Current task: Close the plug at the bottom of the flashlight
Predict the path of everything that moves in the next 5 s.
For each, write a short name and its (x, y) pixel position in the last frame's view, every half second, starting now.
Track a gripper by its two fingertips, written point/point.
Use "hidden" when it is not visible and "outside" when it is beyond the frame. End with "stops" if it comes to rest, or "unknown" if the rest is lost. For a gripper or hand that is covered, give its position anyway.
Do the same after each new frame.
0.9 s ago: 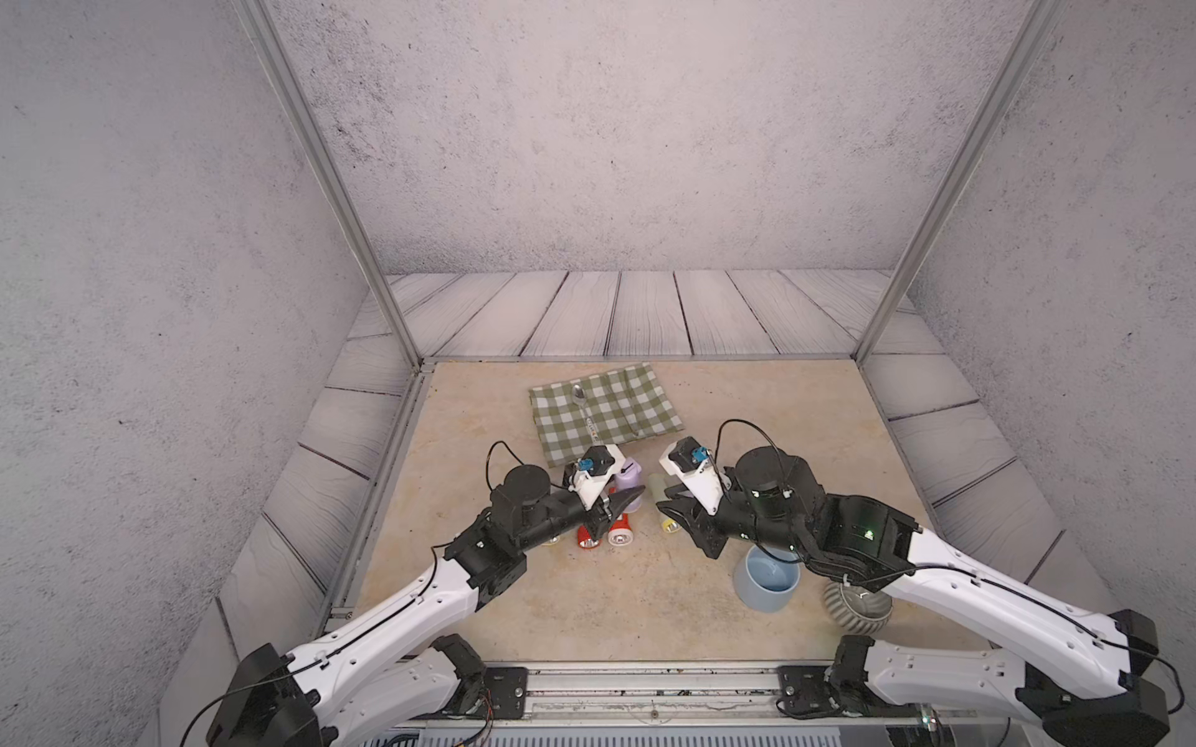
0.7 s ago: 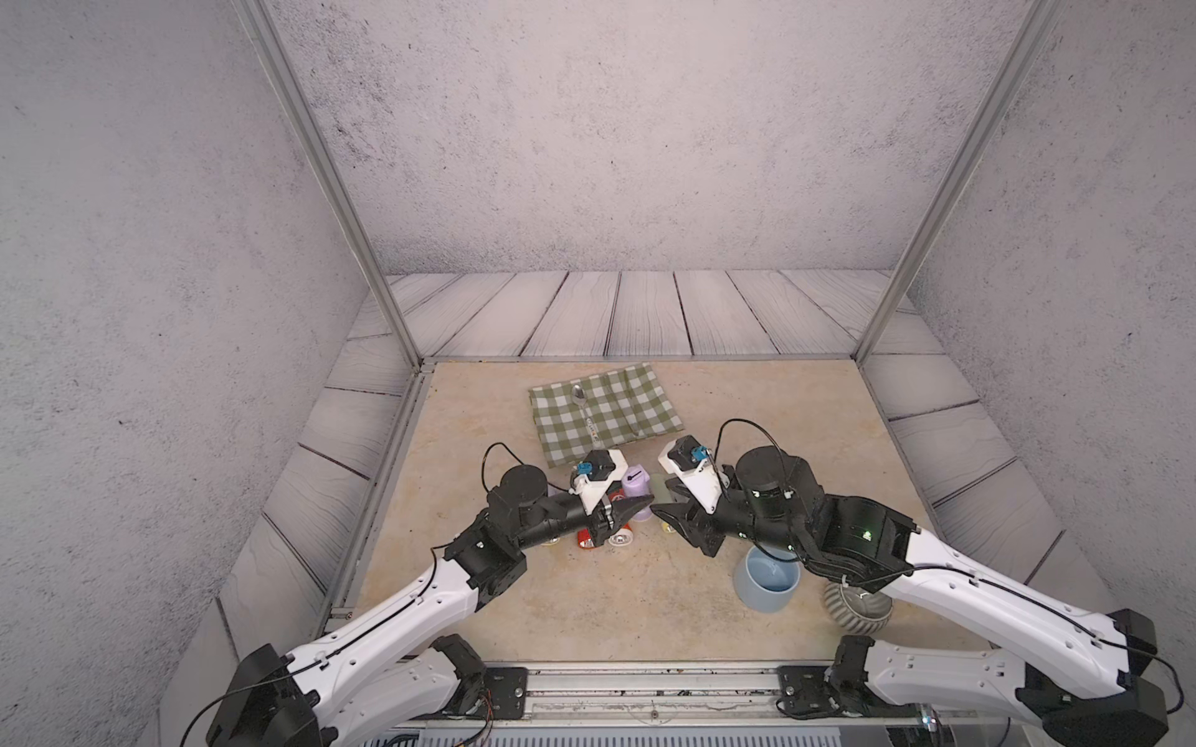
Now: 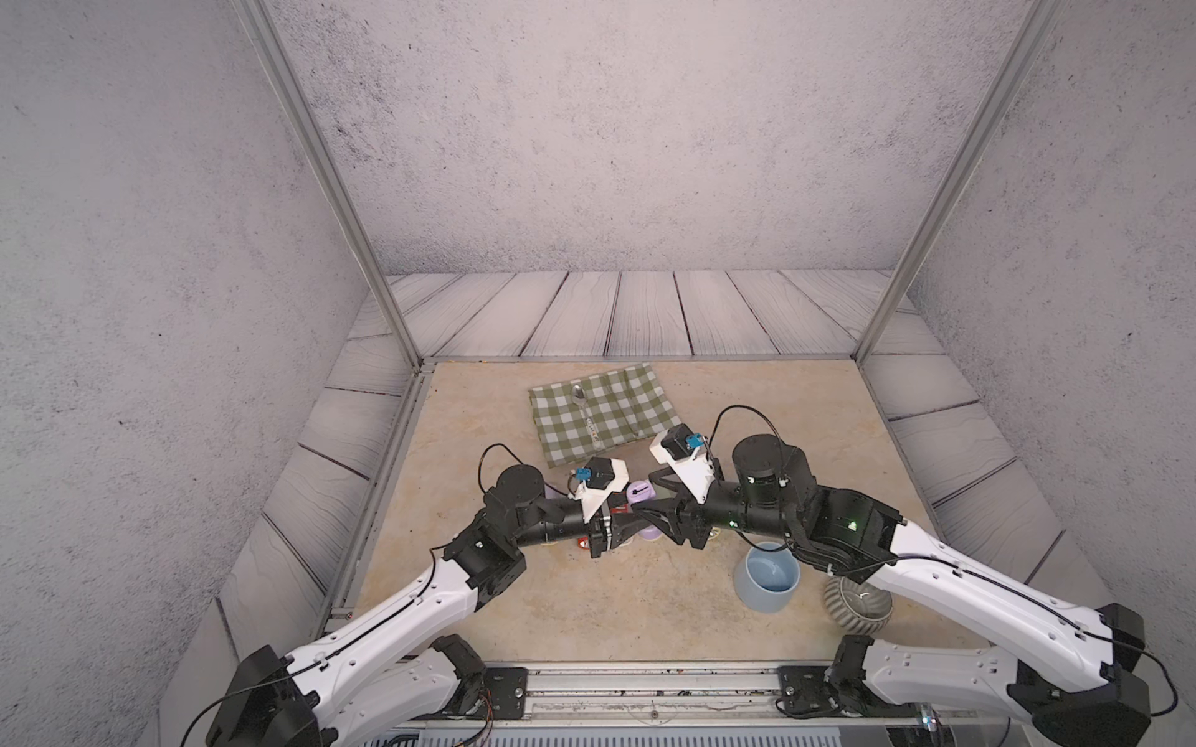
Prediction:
purple flashlight: (647, 512) (647, 515) (650, 501) (651, 487) (652, 482) (652, 479) (655, 473) (661, 465) (709, 450) (725, 468) (729, 495)
robot's left gripper: (653, 493)/(660, 516) (655, 496)/(662, 518) (656, 484)/(663, 506) (655, 468)/(663, 490) (658, 464)/(666, 486) (658, 461)/(666, 482) (653, 452)/(667, 484) (625, 438)/(655, 488) (595, 440)/(634, 482) stops
robot's right gripper: (634, 505)/(651, 478) (626, 502)/(638, 482) (631, 494)/(651, 465) (663, 532)/(689, 494) (653, 515)/(681, 480) (644, 507)/(663, 482) (643, 508)/(658, 486) (658, 494)/(676, 477) (706, 480)/(727, 474) (724, 499)/(745, 496) (729, 523)/(750, 519)

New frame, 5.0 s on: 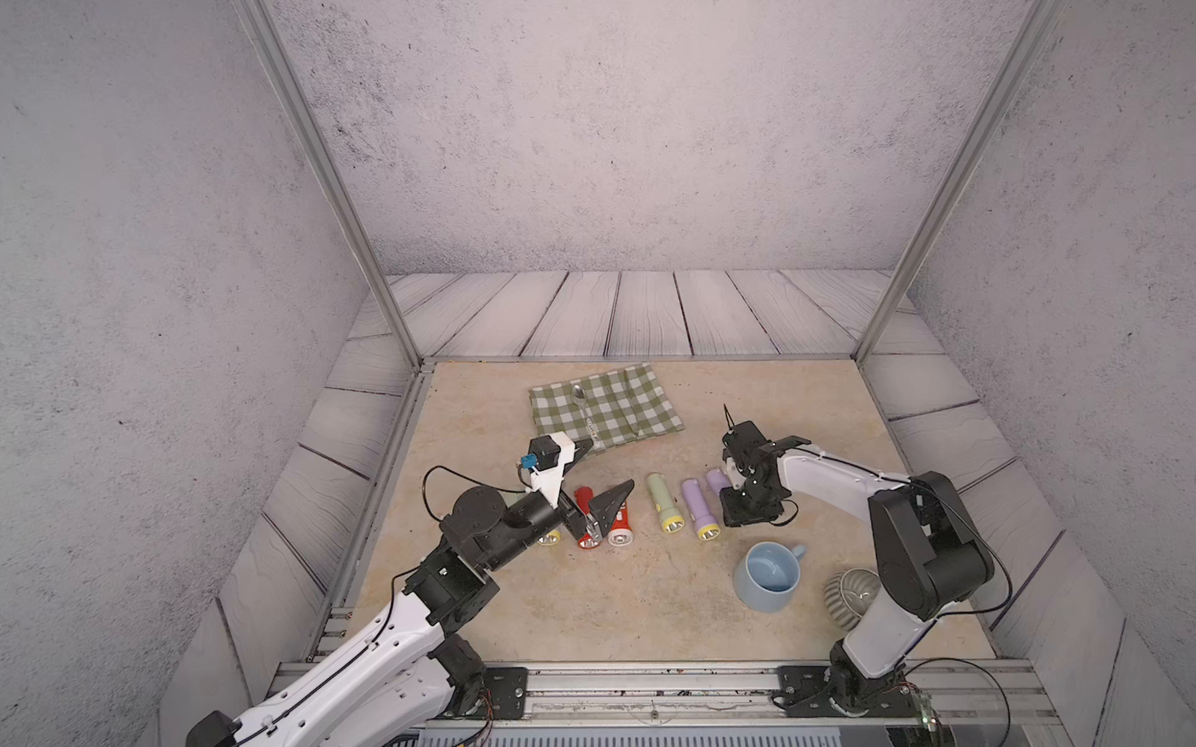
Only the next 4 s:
robot's left gripper: (592, 442)/(632, 482) (592, 444)/(632, 483) (590, 443)/(631, 481) (592, 443)/(632, 481) (592, 443)/(633, 479) (562, 435)/(610, 457) (480, 428)/(535, 436) (463, 464)/(506, 466) (462, 457)/(501, 456)
robot's right gripper: (728, 523)/(750, 519) (732, 524)/(753, 521) (726, 526)/(756, 523) (725, 521)/(757, 518) (725, 498)/(758, 496) (716, 464)/(761, 462) (712, 415)/(757, 410) (757, 443)/(805, 440) (790, 464)/(838, 467)

